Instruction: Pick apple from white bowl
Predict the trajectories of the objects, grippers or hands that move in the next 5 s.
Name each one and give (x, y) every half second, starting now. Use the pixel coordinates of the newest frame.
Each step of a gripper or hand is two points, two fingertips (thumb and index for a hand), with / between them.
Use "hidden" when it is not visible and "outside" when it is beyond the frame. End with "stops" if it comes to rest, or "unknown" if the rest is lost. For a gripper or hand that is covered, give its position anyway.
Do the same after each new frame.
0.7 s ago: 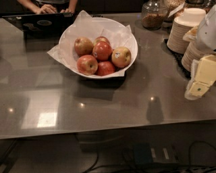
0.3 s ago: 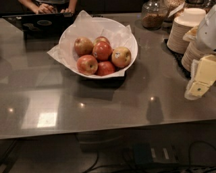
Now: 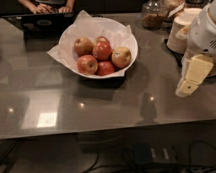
robot gripper with yellow fingers: (180, 95)/(176, 36) (161, 88)/(157, 33) (146, 82)/(142, 31) (146, 81)/(144, 31) (144, 78)/(144, 30) (141, 73)/(143, 29) (136, 68)/(140, 30) (128, 65)/(132, 34) (123, 63)/(126, 36) (119, 64)/(123, 37) (117, 65)/(121, 38)
human hand on the left: (52, 8)/(52, 12) (42, 12)/(39, 15) (38, 14)/(34, 16) (38, 14)/(34, 16) (38, 14)/(35, 16) (38, 13)/(35, 15) (40, 13)/(36, 15) (40, 13)/(36, 15) (41, 13)/(37, 15) (41, 11)/(37, 14) (40, 8)/(37, 13)
human hand on the right: (59, 10)/(61, 13) (54, 13)/(59, 14) stops

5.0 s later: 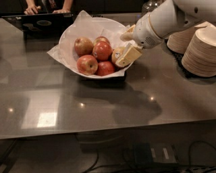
yellowish apple with sticker: (122, 57) (121, 57) (121, 57) (121, 56) (121, 56) (121, 56) (121, 56) (123, 53) (125, 48) (124, 43) (120, 35)
robot gripper with yellow fingers: (117, 65)/(121, 38) (118, 66)/(121, 40) (118, 67)/(122, 42) (118, 67)/(122, 44) (117, 67)/(121, 47) (117, 67)/(121, 47) (117, 67)/(121, 47) (119, 64)/(123, 45) (121, 58)/(125, 40) (120, 53)/(123, 34) (117, 47)/(117, 24)
human hand on the left: (40, 8)/(37, 13) (30, 7)/(27, 11) (20, 6)/(17, 9) outside outside outside outside outside (9, 4)/(6, 5) (37, 6)/(34, 10) (45, 11)/(41, 14)
human hand on the right: (53, 13)/(58, 14) outside outside outside outside outside outside outside outside (57, 10)/(61, 13) (56, 13)/(61, 14)

